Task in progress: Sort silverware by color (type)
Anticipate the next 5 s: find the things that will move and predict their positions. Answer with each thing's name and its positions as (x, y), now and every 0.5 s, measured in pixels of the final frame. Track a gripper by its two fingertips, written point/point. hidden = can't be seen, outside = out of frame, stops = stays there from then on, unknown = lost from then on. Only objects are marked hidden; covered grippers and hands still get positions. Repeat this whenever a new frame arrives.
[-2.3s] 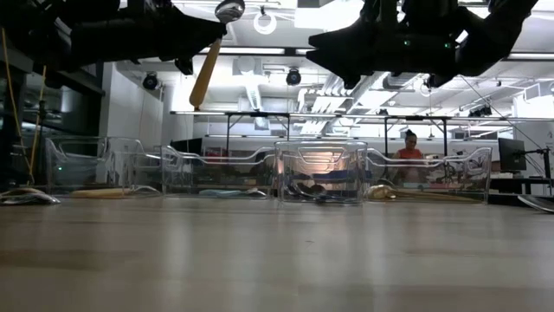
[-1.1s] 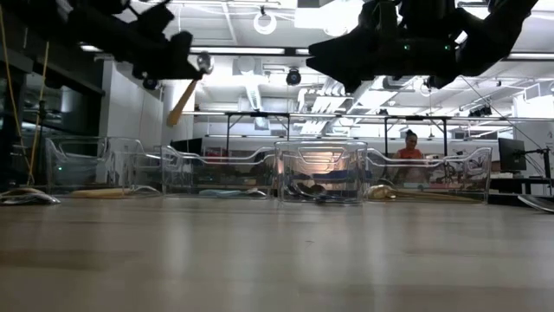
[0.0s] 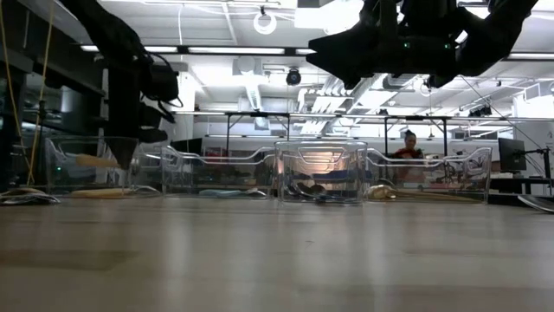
wooden-handled spoon: (114, 162) (118, 172) (113, 190) stops
robot's left gripper: (125, 167)/(125, 167) (129, 175)/(130, 176) (128, 175)/(132, 176) (123, 168)/(131, 170) (154, 121)/(161, 119) (185, 54)/(189, 48) (198, 37)/(194, 27) (199, 17)/(194, 8) (200, 25)/(195, 17) (200, 26)/(195, 17) (200, 32)/(196, 23)
robot's right gripper: (309, 47)/(306, 57) (309, 47)/(306, 57) (309, 47)/(306, 57) (309, 47)/(306, 57) (309, 49)/(306, 60) (309, 49)/(306, 60) (309, 41)/(306, 52) (309, 35)/(307, 47) (309, 35)/(306, 48) (309, 37)/(306, 49) (321, 63)/(319, 77)

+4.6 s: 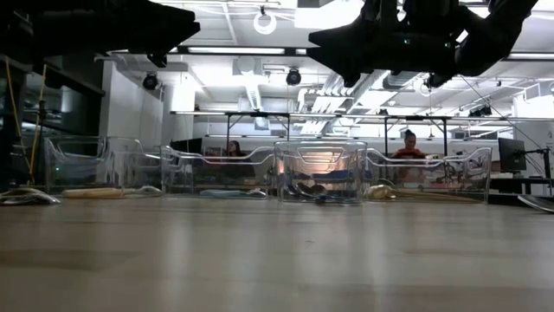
wooden-handled spoon: (541, 204) (541, 204) (541, 204) (541, 204) (541, 204) (542, 204) (536, 207) (526, 210) (526, 210) (525, 210) (521, 210)
robot's left gripper: (200, 26)/(195, 17) (200, 36)/(196, 28) (201, 37)/(197, 29) (201, 38)/(197, 29) (201, 38)/(197, 29) (201, 38)/(197, 29) (201, 38)/(197, 29) (201, 39)/(196, 30) stops
robot's right gripper: (309, 39)/(306, 51) (337, 98)/(337, 108) (513, 182)/(524, 179) outside outside outside outside (516, 177)/(516, 177) (539, 192)/(534, 190) (549, 208)/(526, 198) (548, 221)/(526, 211)

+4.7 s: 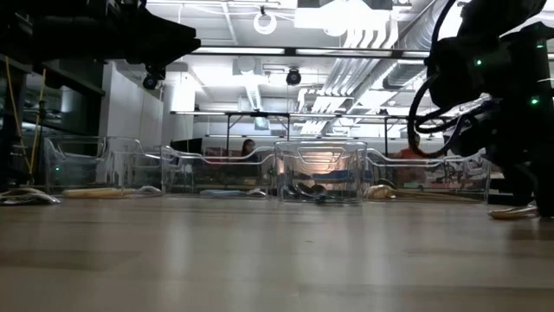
wooden-handled spoon: (525, 211) (519, 210) (514, 210) (480, 188) (405, 133) (329, 79) (278, 47) (275, 50) (267, 61) (250, 72) (247, 74)
robot's left gripper: (201, 43)/(196, 34) (201, 43)/(196, 34) (201, 43)/(196, 34) (201, 43)/(196, 34) (201, 42)/(196, 34) (201, 42)/(196, 33) (200, 22)/(196, 13) (206, 27)/(203, 18) (217, 24)/(215, 15) (249, 42)/(248, 33) (257, 45)/(256, 41)
robot's right gripper: (545, 215)/(523, 204) (548, 221)/(530, 214) (542, 220)/(540, 219) (542, 220)/(540, 219) (485, 199)/(484, 199) (344, 106)/(344, 106) (273, 50)/(274, 51) (273, 54)/(273, 54) (265, 66)/(265, 67) (248, 77)/(248, 77) (248, 77)/(248, 78)

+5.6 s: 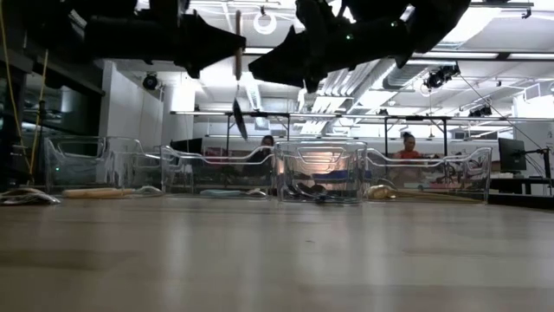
wooden-handled spoon: (239, 75) (197, 59) (196, 57) (196, 58) (197, 59) (191, 61) (162, 64) (135, 106) (116, 146) (107, 163) (107, 176)
robot's left gripper: (246, 46)/(246, 43) (202, 31)/(201, 28) (201, 29)/(200, 26) (201, 30)/(200, 27) (201, 33)/(201, 30) (201, 36)/(201, 33) (177, 45)/(180, 46) (148, 98)/(150, 99) (137, 147)/(140, 147) (126, 168)/(129, 168) (128, 178)/(131, 178)
robot's right gripper: (251, 69)/(253, 75) (291, 40)/(293, 46) (308, 33)/(309, 40) (307, 39)/(308, 46) (307, 41)/(308, 48) stops

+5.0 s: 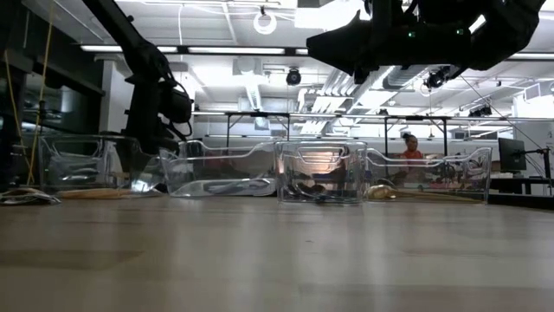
wooden-handled spoon: (107, 176) (108, 187) stops
robot's left gripper: (128, 178)/(131, 178) (128, 172)/(134, 173) (146, 146)/(151, 146) (209, 50)/(211, 45) (210, 24)/(208, 18) (212, 21)/(210, 16) (212, 21)/(210, 16) (212, 21)/(210, 17) (210, 56)/(209, 53) (42, 146)/(42, 146) outside

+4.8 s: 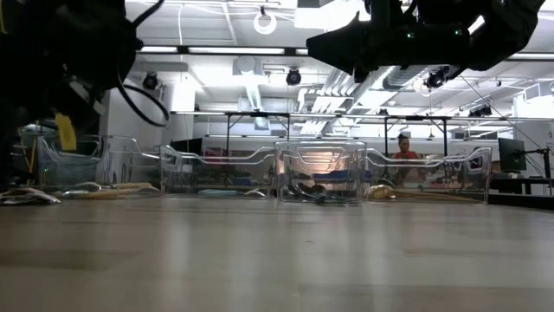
gold spoon: (19, 195) (19, 195) (19, 195) (21, 195) (53, 199) (85, 204) (130, 204) (166, 205) (175, 205) stops
blue-handled spoon: (24, 200) (24, 200) (24, 200) (24, 200) (45, 205) (95, 207) (150, 208) (184, 207) (193, 206) stops
robot's left gripper: outside outside outside outside (11, 201)/(11, 201) (73, 203)/(73, 203) (118, 206)/(118, 206) (162, 204)/(162, 204) (214, 191)/(214, 191) (232, 139)/(232, 139) (253, 118)/(253, 118)

